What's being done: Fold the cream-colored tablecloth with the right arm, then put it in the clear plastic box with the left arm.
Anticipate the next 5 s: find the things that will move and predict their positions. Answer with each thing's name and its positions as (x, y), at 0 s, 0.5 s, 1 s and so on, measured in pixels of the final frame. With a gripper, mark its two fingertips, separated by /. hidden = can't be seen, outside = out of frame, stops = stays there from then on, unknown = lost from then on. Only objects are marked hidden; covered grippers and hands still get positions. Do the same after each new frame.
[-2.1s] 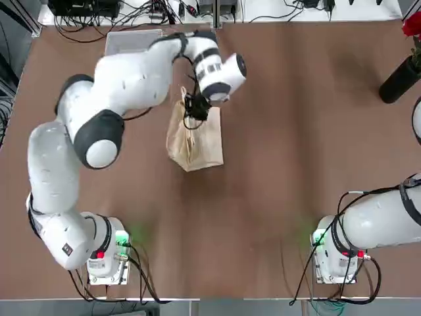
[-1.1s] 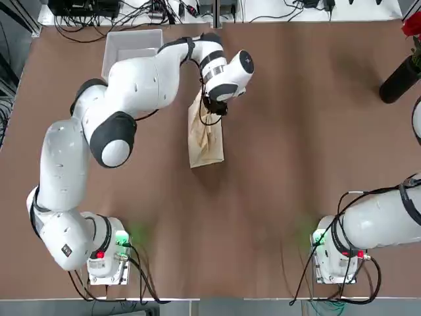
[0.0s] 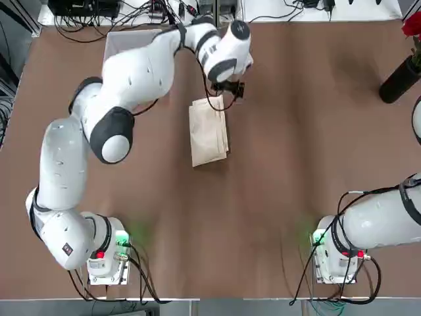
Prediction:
left gripper: (218, 96)/(237, 103) (195, 77)/(216, 76) (184, 83)/(203, 77) (187, 103)/(202, 99) (183, 96)/(199, 91) (181, 86)/(197, 78) (179, 95)/(192, 85) (177, 109)/(190, 100) (182, 118)/(194, 110) (187, 124)/(197, 116) (195, 122)/(205, 116)

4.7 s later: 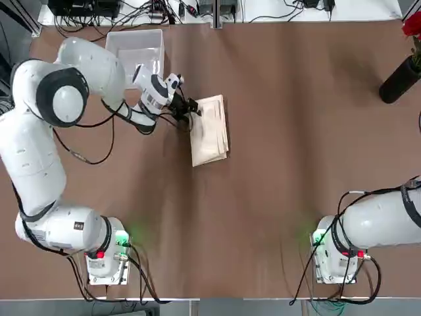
cream-colored tablecloth: (209, 130) (210, 130) (212, 128) (211, 122) (185, 104) (158, 87) (135, 71) (126, 63) (116, 55) (121, 55) (125, 55)
left gripper: (189, 123)/(201, 115) (199, 120)/(208, 117) (205, 115)/(206, 114) (204, 107)/(205, 106) (181, 87)/(182, 86) (158, 67)/(160, 66) (138, 51)/(140, 49) (130, 46)/(132, 45) (123, 42)/(125, 41) (128, 43)/(131, 42) (133, 42)/(135, 41)

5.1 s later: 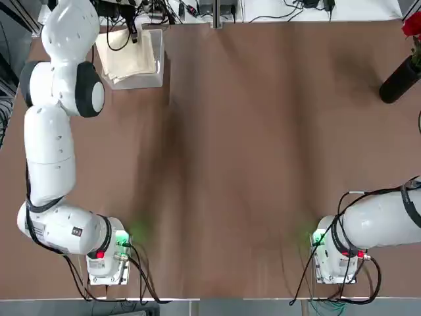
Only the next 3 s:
left gripper: (134, 42)/(136, 41) (129, 33)/(135, 33) (124, 24)/(135, 25) outside outside outside outside

